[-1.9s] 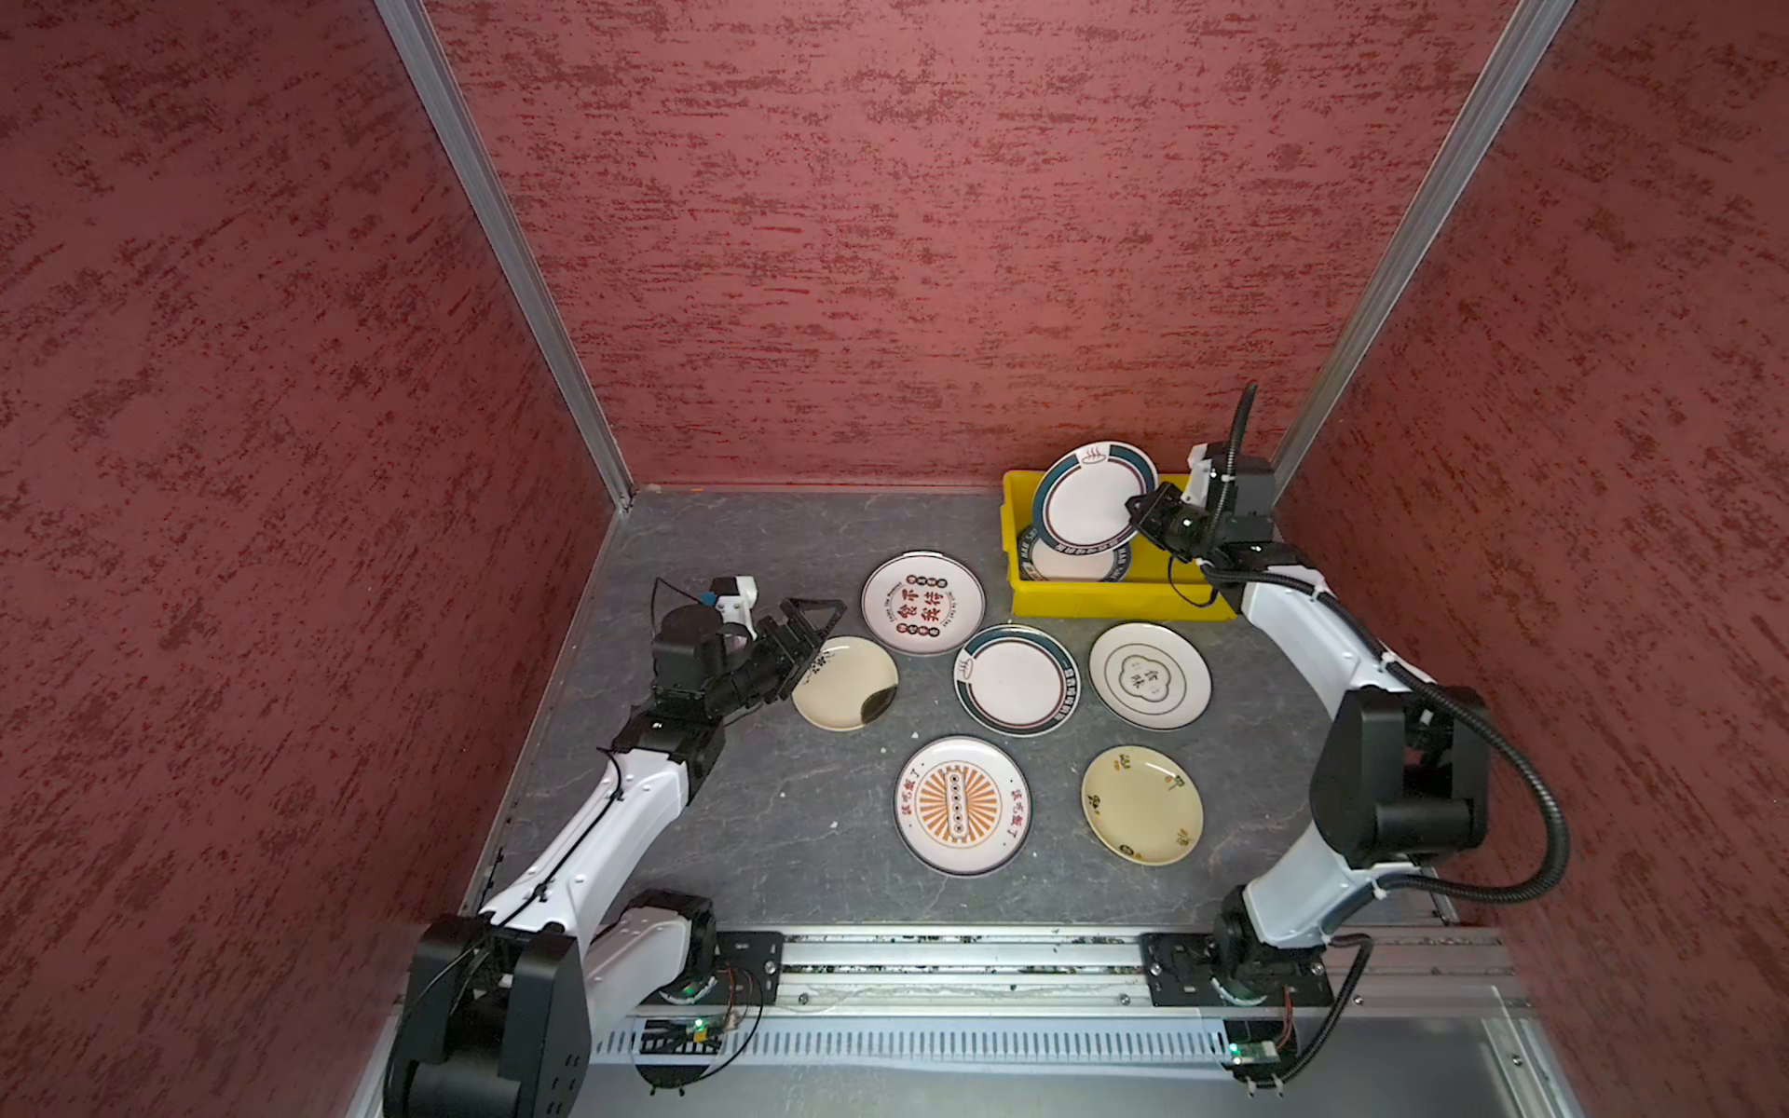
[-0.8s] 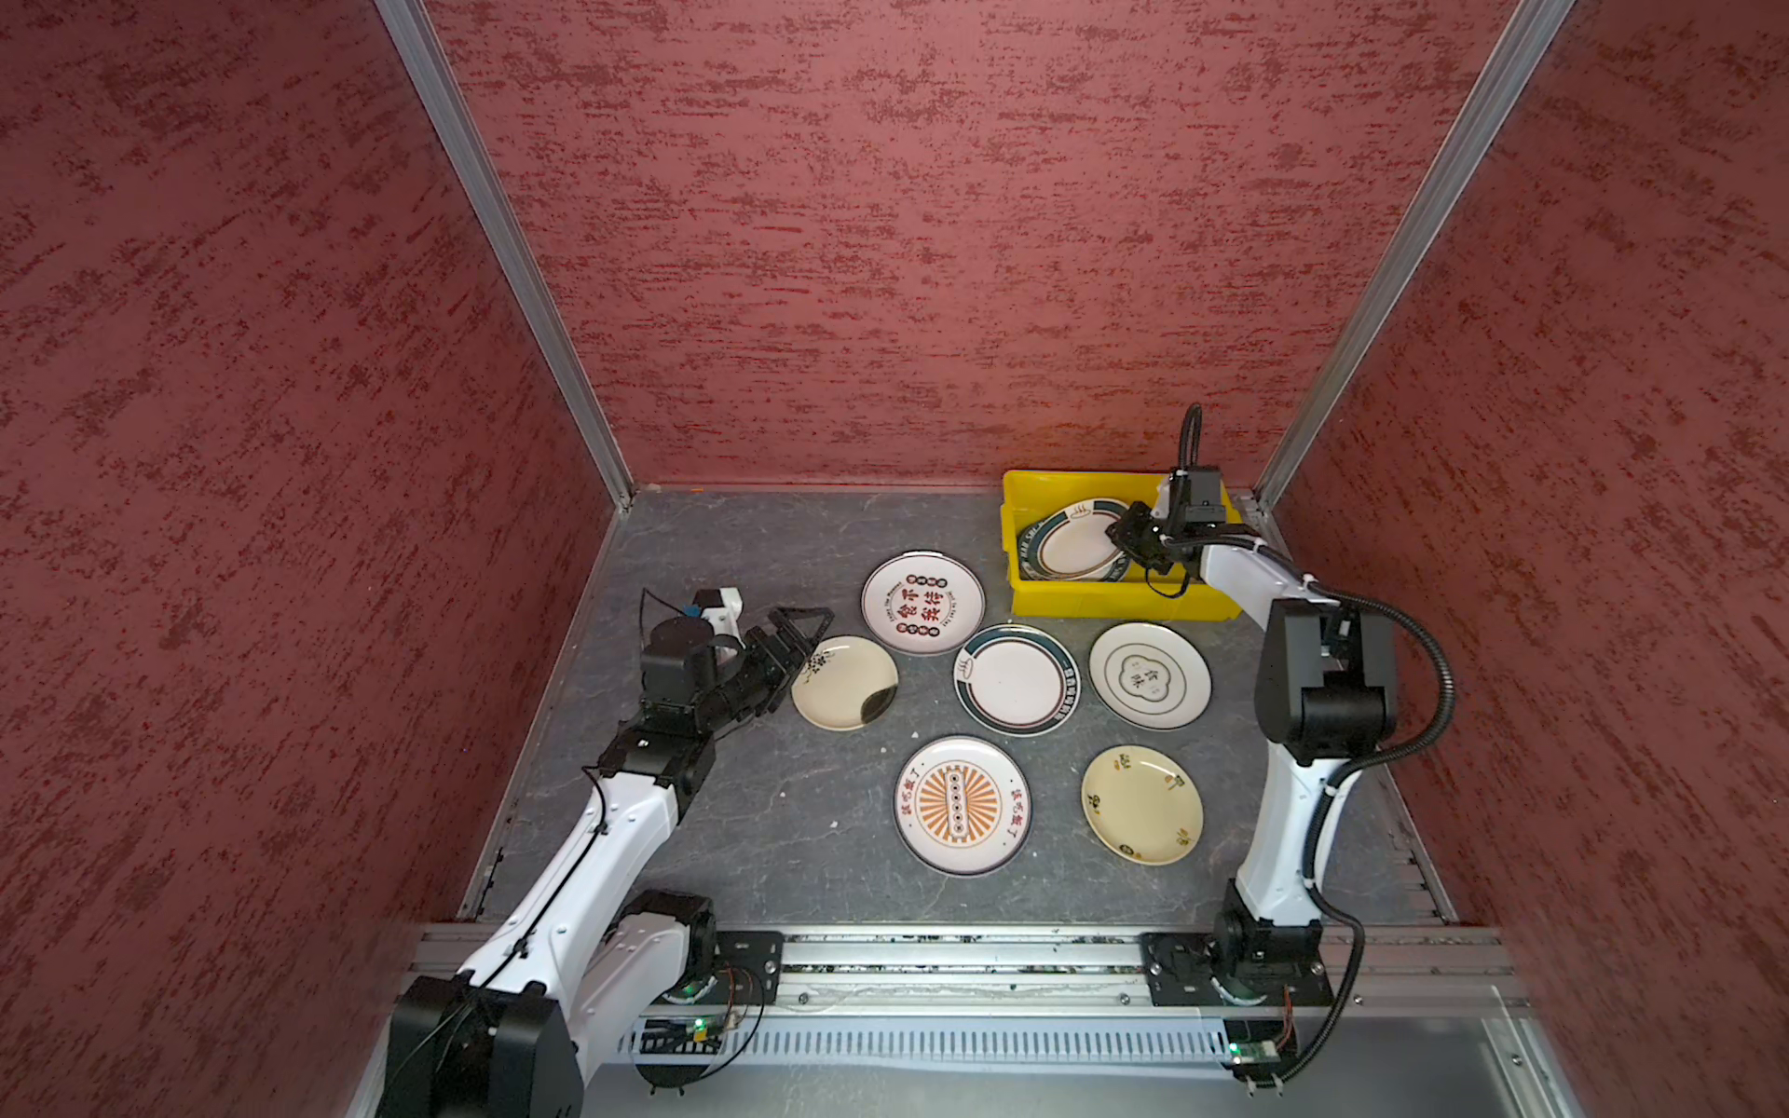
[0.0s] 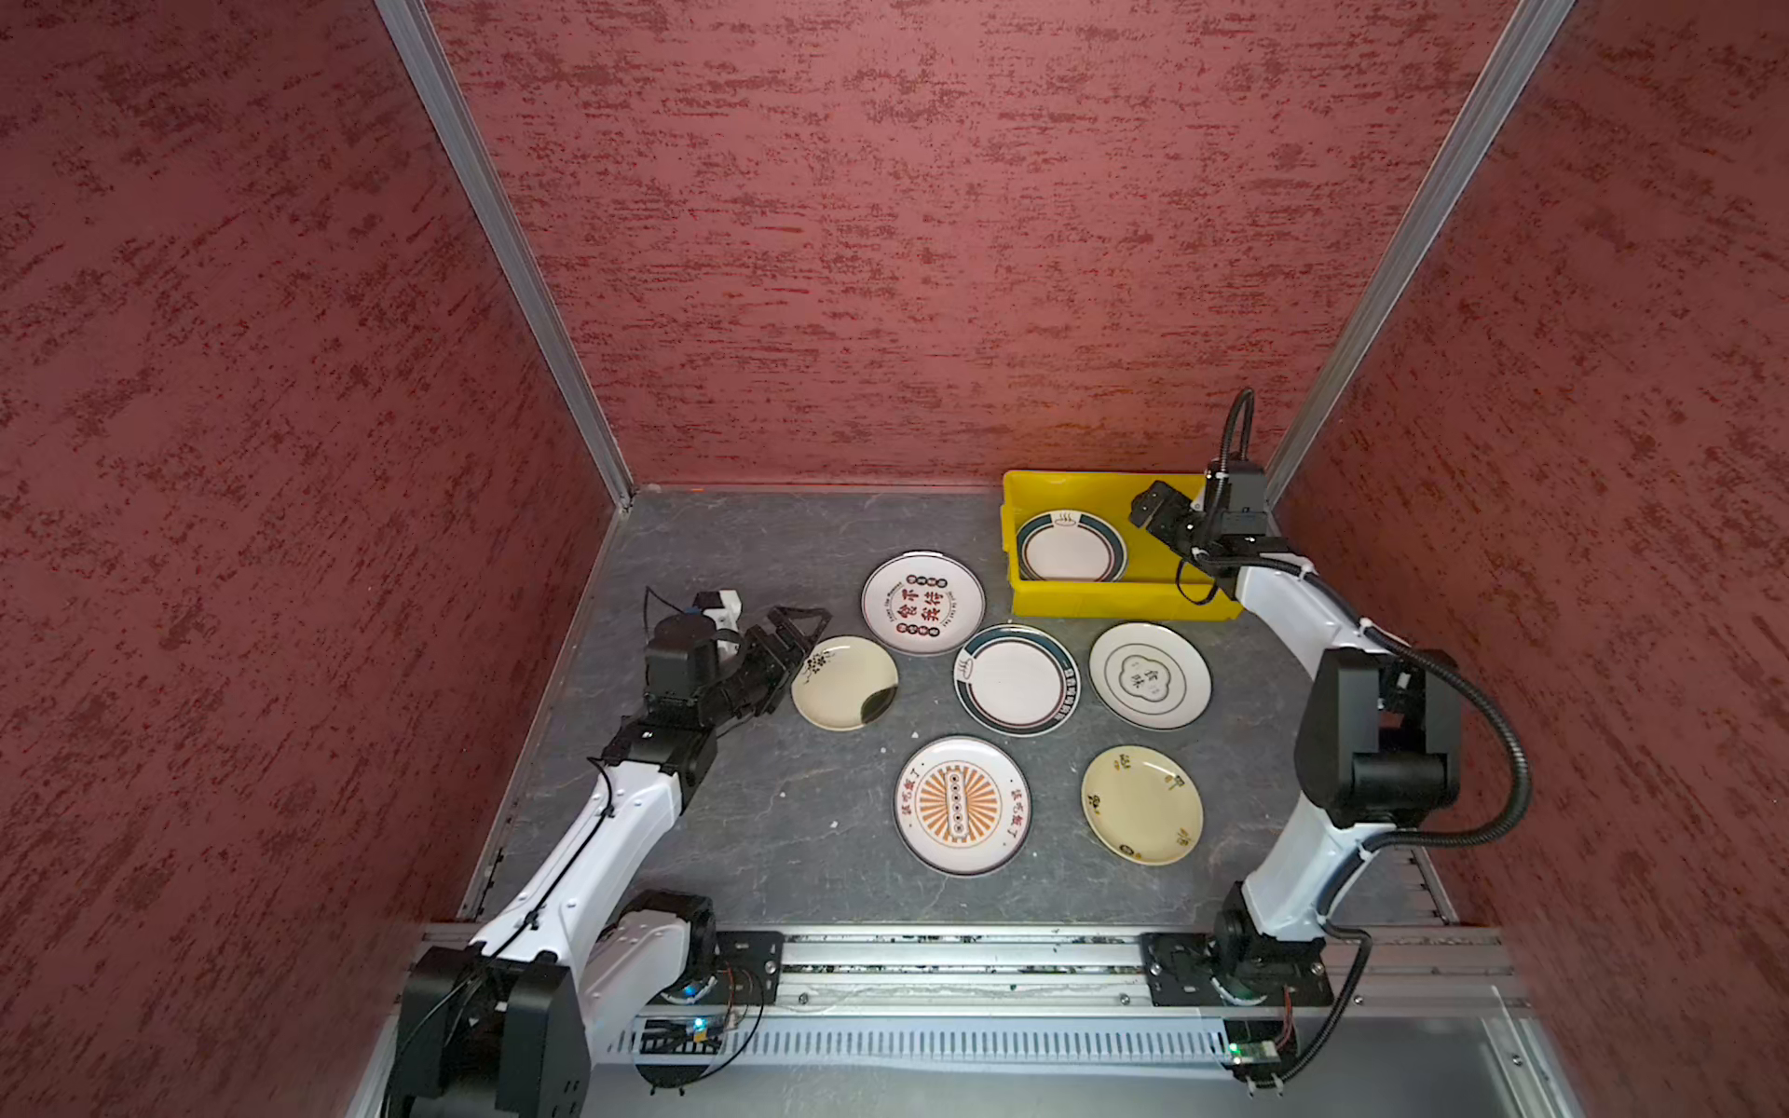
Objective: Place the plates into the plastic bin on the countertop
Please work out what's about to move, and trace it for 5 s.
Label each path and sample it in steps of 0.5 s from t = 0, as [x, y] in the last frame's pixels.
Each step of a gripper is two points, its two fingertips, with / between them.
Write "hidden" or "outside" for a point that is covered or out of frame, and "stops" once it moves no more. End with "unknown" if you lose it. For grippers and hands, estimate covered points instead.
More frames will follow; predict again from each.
robot's left gripper: [801, 658]/[827, 615] [792, 664]/[818, 618] [784, 709]/[813, 661] [780, 717]/[808, 669] [795, 715]/[816, 675] [814, 687]/[825, 668] [819, 685]/[822, 681] [817, 687]/[818, 685] [807, 682]/[809, 679] [820, 673]/[821, 671] [833, 670]/[835, 668]
robot's right gripper: [1142, 501]/[1190, 534] [1168, 524]/[1220, 558] [1166, 564]/[1216, 590] [1117, 592]/[1146, 611] [1110, 616]/[1140, 638] [1111, 614]/[1142, 639] [1111, 613]/[1142, 639] [1110, 610]/[1140, 638] [1103, 612]/[1129, 641] [1091, 617]/[1114, 646] [1059, 620]/[1081, 647]

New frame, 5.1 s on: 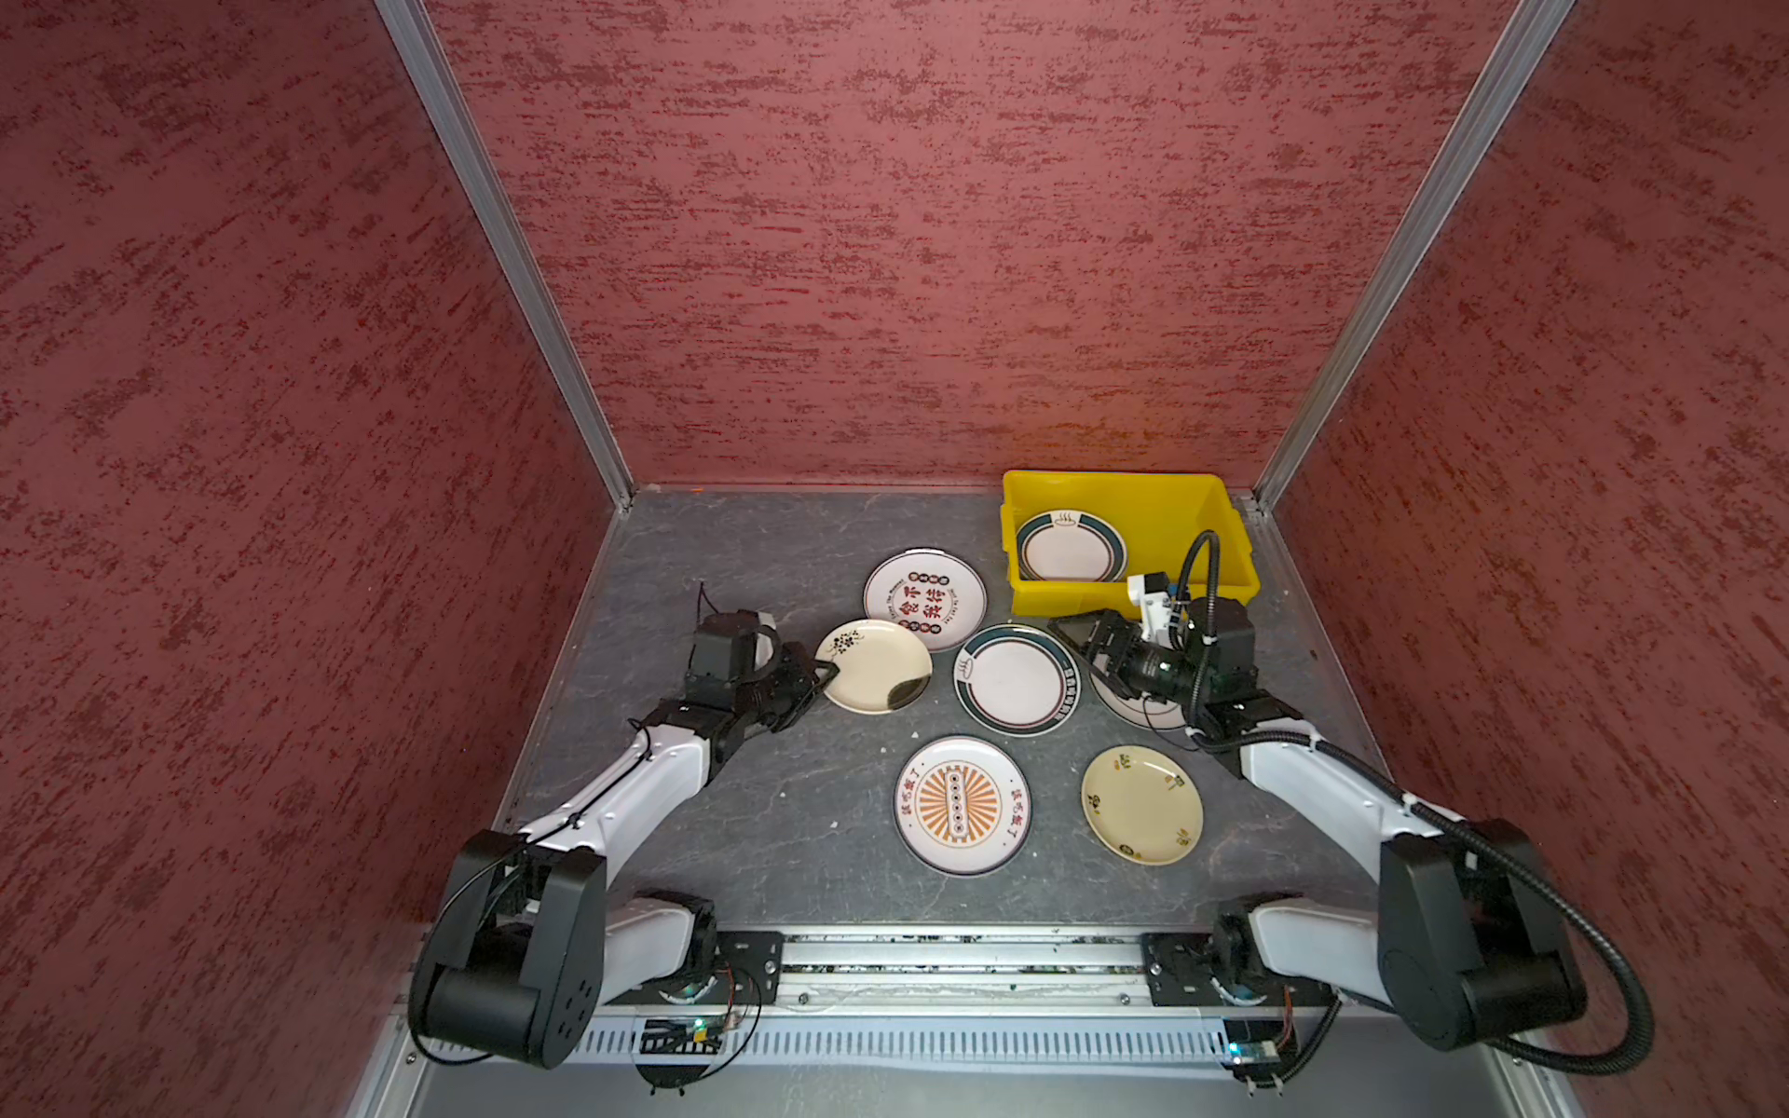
cream plate with dark patch: [872, 665] [891, 661] [909, 656] [927, 650] [935, 650] [936, 657] [943, 650] [975, 612] [1024, 569] [1073, 534] [1083, 531]
robot's left gripper: [835, 672]/[837, 669] [853, 669]/[854, 667] [872, 662]/[874, 660] [891, 655]/[893, 653] [907, 648]/[909, 646] [892, 649]/[923, 618] [876, 650]/[910, 614] [854, 650]/[886, 613] [845, 652]/[877, 615] [840, 655]/[871, 618] [825, 658]/[856, 619]
robot's right gripper: [1050, 623]/[1073, 650] [1007, 629]/[1034, 652] [979, 634]/[1002, 653] [975, 646]/[986, 655] [982, 652]/[983, 653] [977, 659]/[978, 660] [983, 648]/[984, 648] [1013, 622]/[1014, 623] [1096, 556]/[1097, 557] [1136, 537]/[1136, 538] [1120, 537]/[1121, 538]

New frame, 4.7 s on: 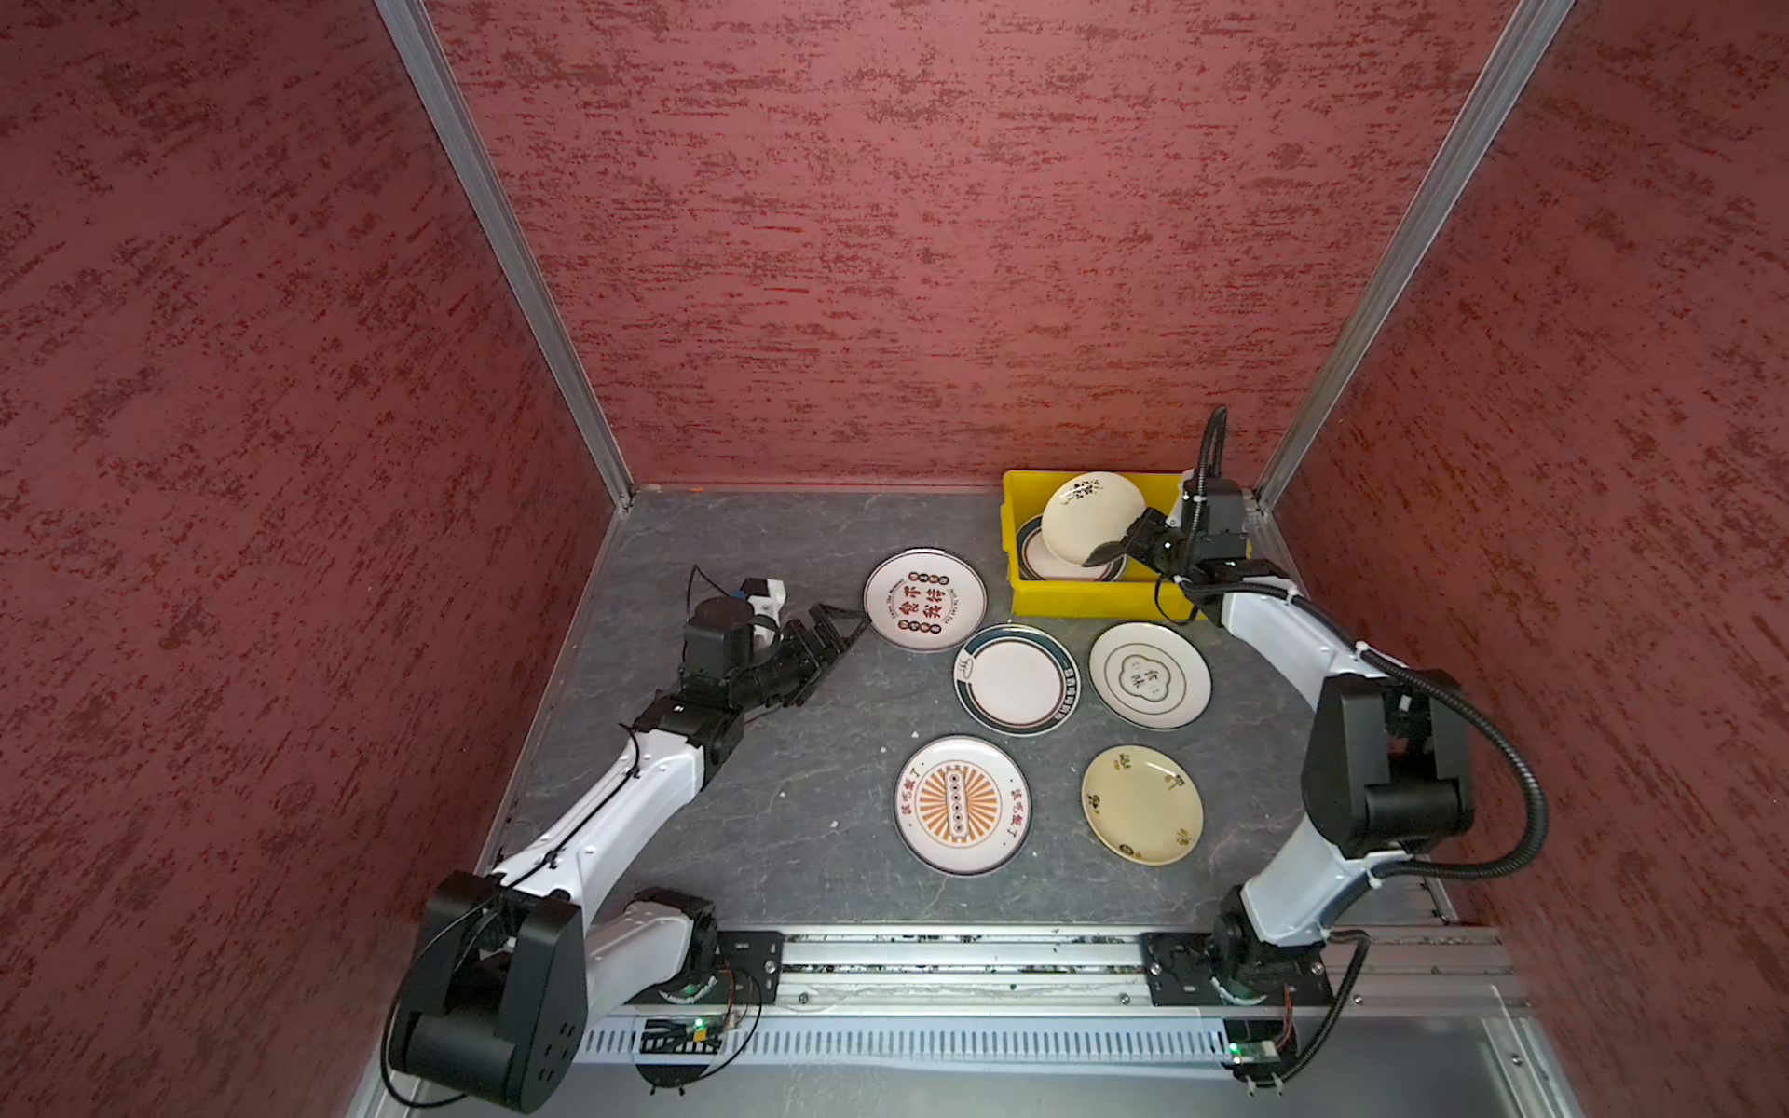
cream plate with dark patch: [1093, 520] [1077, 539] stops
orange sunburst plate: [962, 802] [962, 802] [962, 802] [962, 802] [962, 802] [962, 802] [962, 802] [962, 802] [968, 798] [964, 790] [932, 769]
robot's left gripper: [837, 656]/[868, 619] [821, 662]/[852, 622] [814, 664]/[845, 623] [810, 675]/[839, 633] [819, 702]/[851, 662] [840, 758]/[880, 726] [853, 805]/[890, 782] [877, 804]/[900, 791] [901, 795]/[911, 789] [915, 787]/[916, 786] [863, 777]/[864, 776]
robot's right gripper: [1134, 529]/[1136, 530] [1114, 547]/[1115, 548] [1092, 520]/[1136, 549] [1121, 522]/[1170, 553] [1150, 573]/[1201, 602] [1122, 641]/[1167, 657] [1095, 706]/[1131, 720] [1089, 722]/[1123, 739] stops

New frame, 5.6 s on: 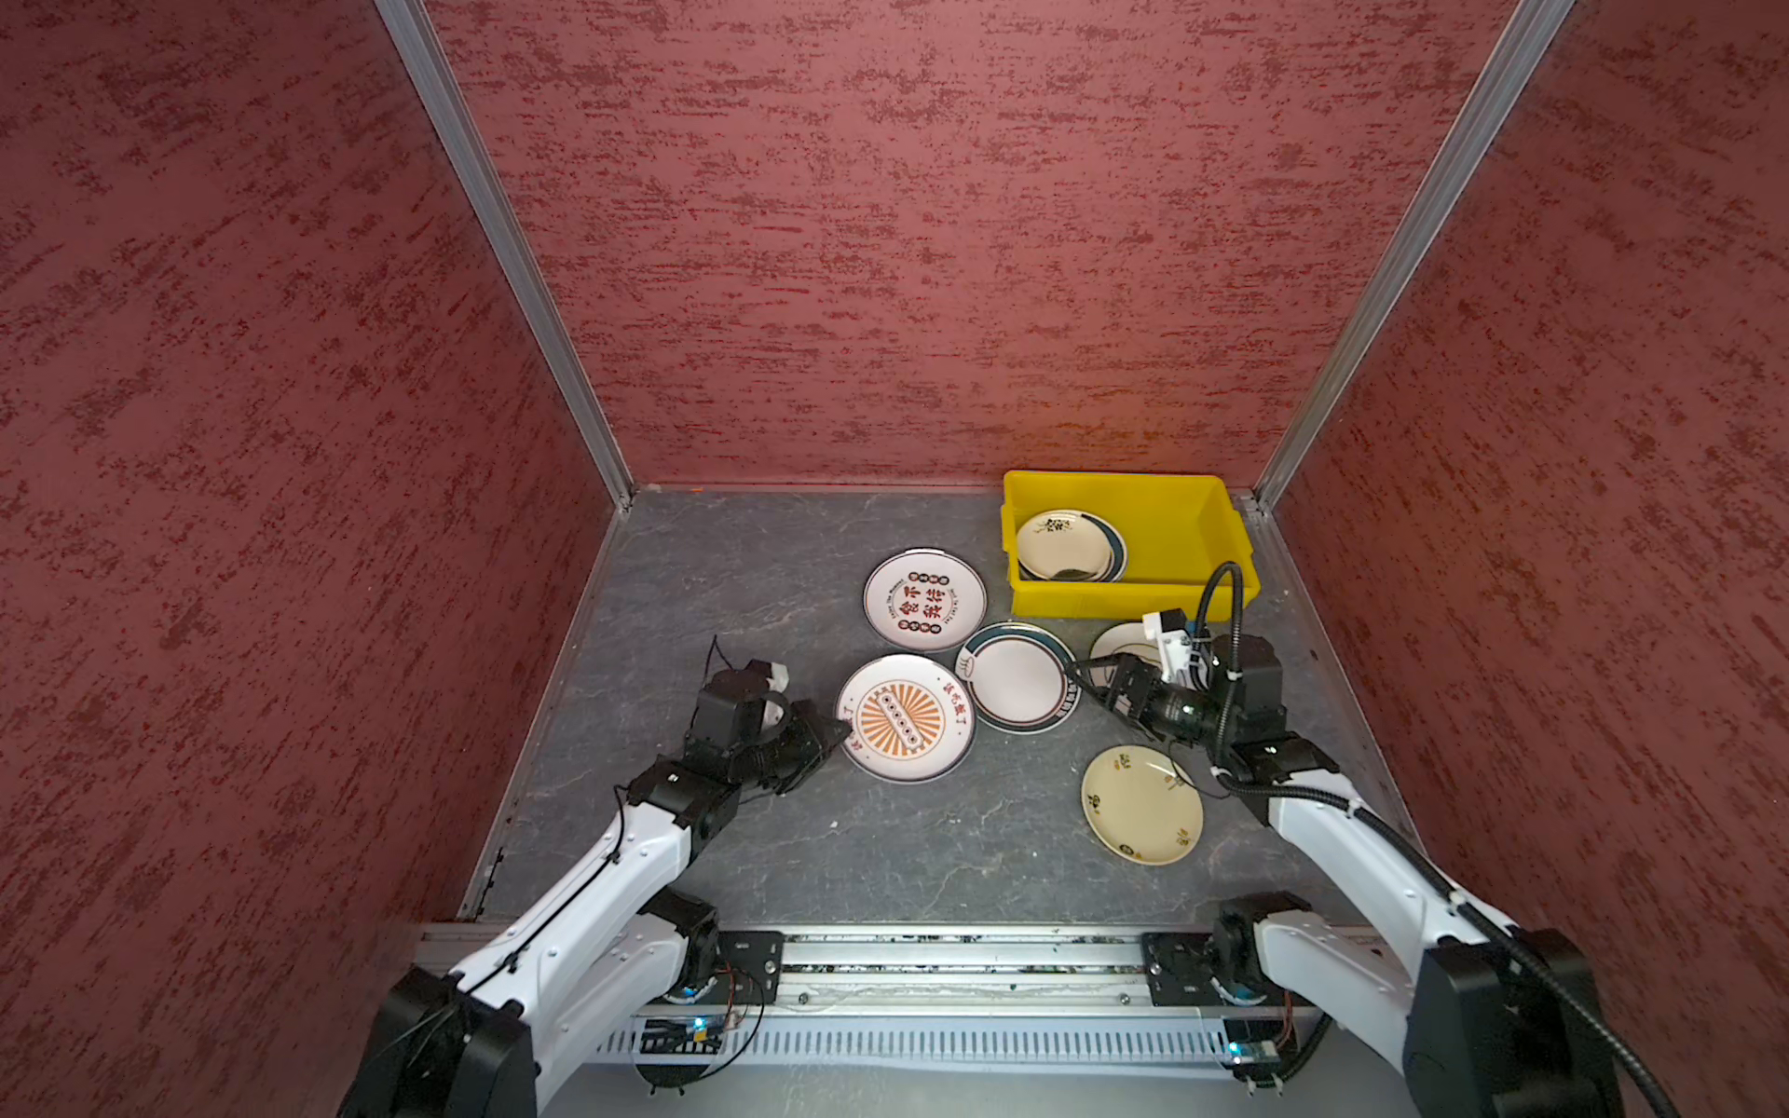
orange sunburst plate: [903, 716] [948, 657] [980, 646] [993, 648] [1006, 637] [1027, 586] [1070, 525] [1084, 518] [1076, 531] stops
robot's left gripper: [849, 730]/[850, 729] [891, 654]/[892, 653] [929, 656]/[930, 655] [910, 658]/[941, 633] [884, 650]/[920, 624] [861, 649]/[903, 630] [834, 648]/[879, 629] stops
robot's right gripper: [1065, 670]/[1091, 692] [1034, 642]/[1053, 657] [1033, 645]/[1039, 650] [1040, 648]/[1041, 649] [1052, 632]/[1053, 633] [1077, 578]/[1079, 579] [1113, 527]/[1114, 527] [1129, 520]/[1130, 521] [1120, 531]/[1122, 533] [1098, 514]/[1122, 537] [1125, 487]/[1172, 518]

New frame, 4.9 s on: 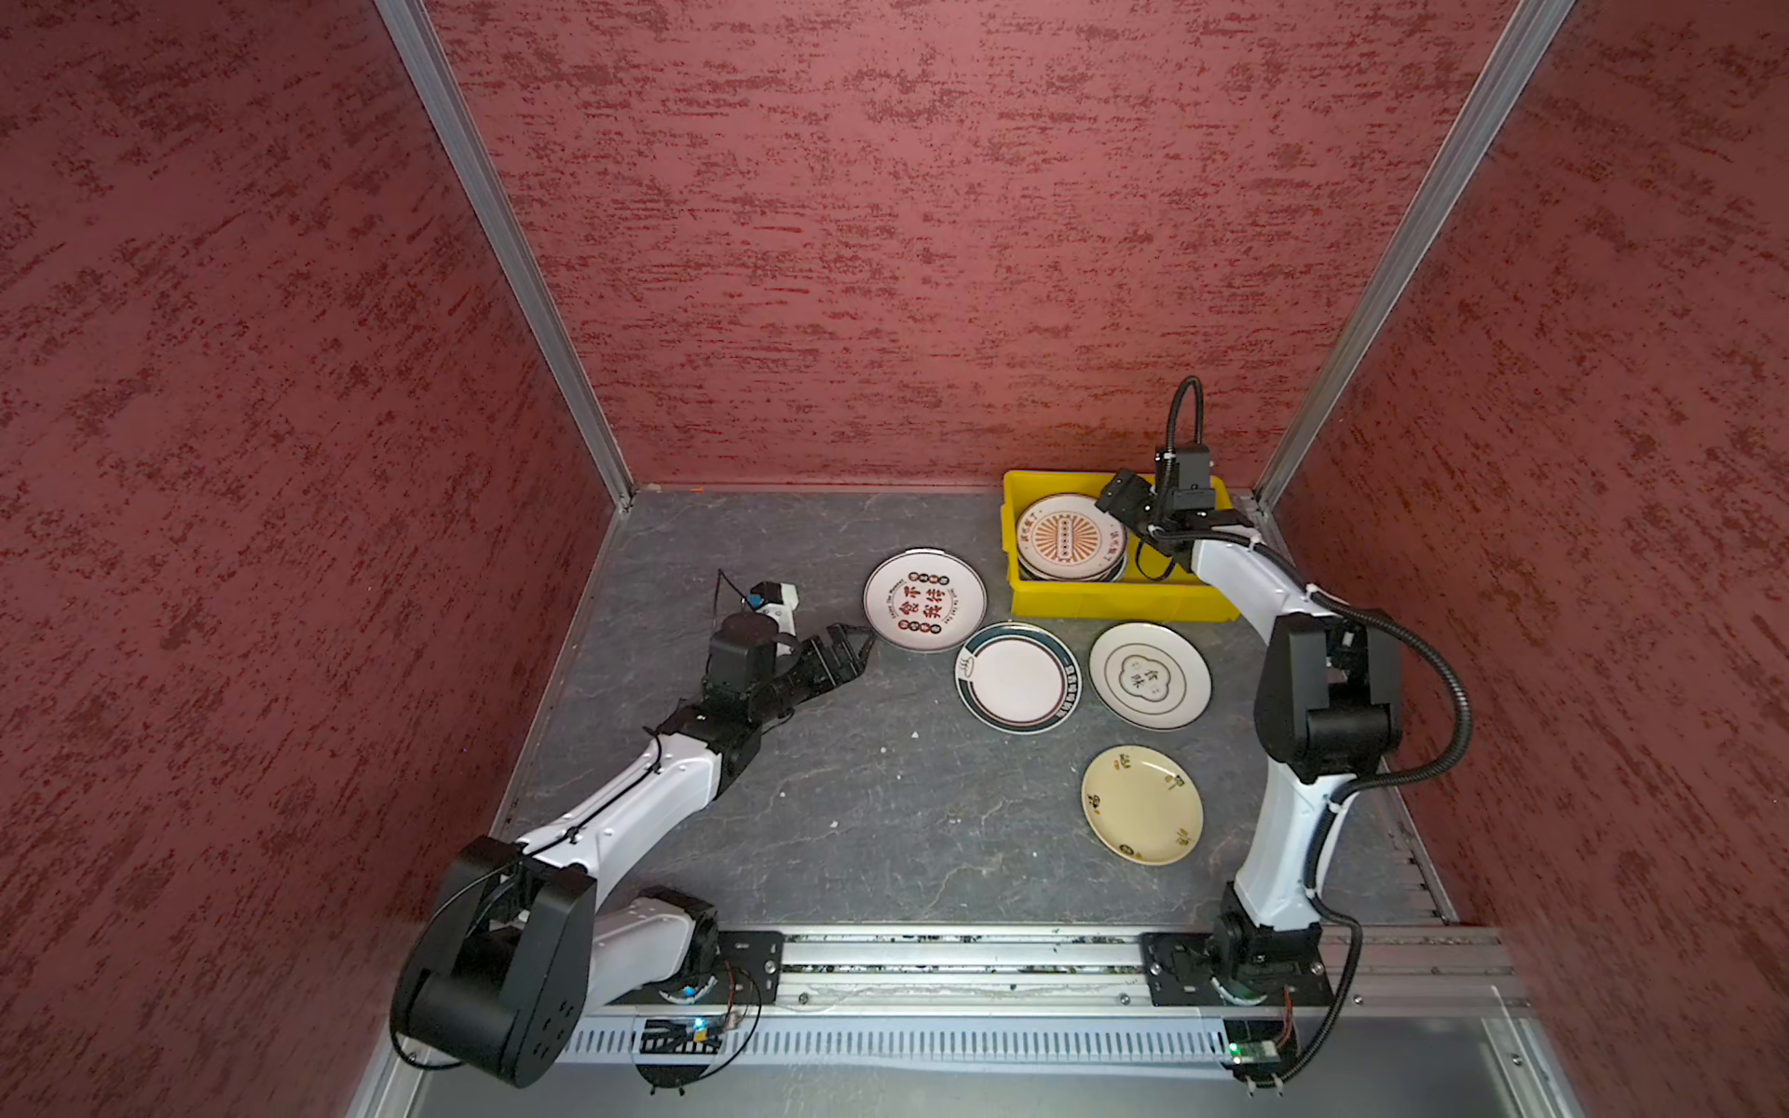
pale yellow floral plate: [1140, 805] [1140, 805] [1140, 805] [1140, 805] [1135, 805] [1114, 805] [1089, 805] [1076, 811] [1064, 813] [1045, 813] [1043, 802]
robot's right gripper: [1112, 490]/[1155, 521] [1157, 504]/[1210, 537] [1164, 628]/[1224, 664] [1146, 715]/[1203, 756] [1136, 755]/[1192, 798] [1119, 743]/[1168, 789] [1106, 754]/[1139, 788] [1097, 768]/[1128, 799] [1087, 789]/[1117, 813] [1091, 816]/[1098, 822] [1088, 815]/[1093, 819]

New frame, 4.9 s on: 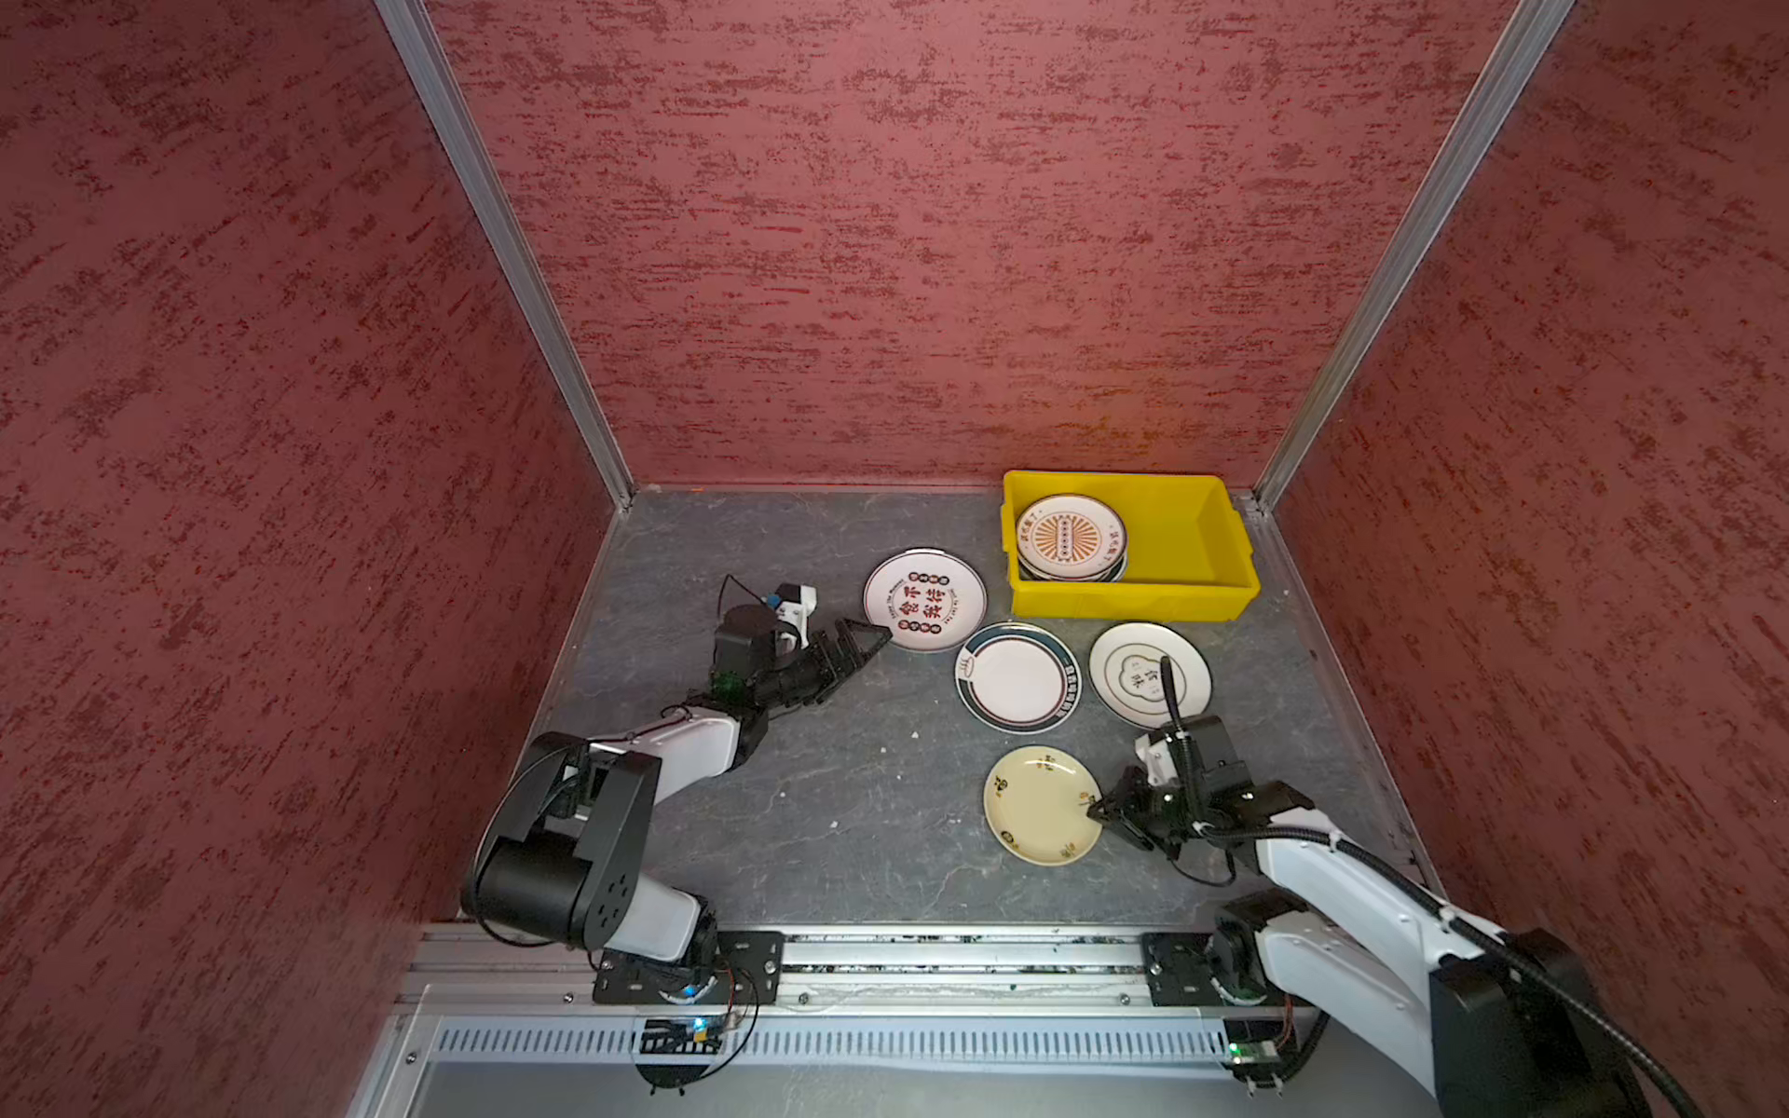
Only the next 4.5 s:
pale yellow floral plate: [1043, 805] [1044, 793] [1045, 776] [1044, 739] [1037, 671] [1044, 590] [1069, 536] [1077, 514] [1066, 531] [1068, 533]
robot's right gripper: [1089, 814]/[1094, 820] [1087, 810]/[1089, 812] [1093, 801]/[1095, 802] [1091, 761]/[1093, 762] [1084, 700]/[1085, 701] [1077, 598]/[1079, 599] [1120, 543]/[1121, 544] [1117, 528]/[1118, 529] [1089, 518]/[1127, 549] [1136, 527]/[1180, 564]

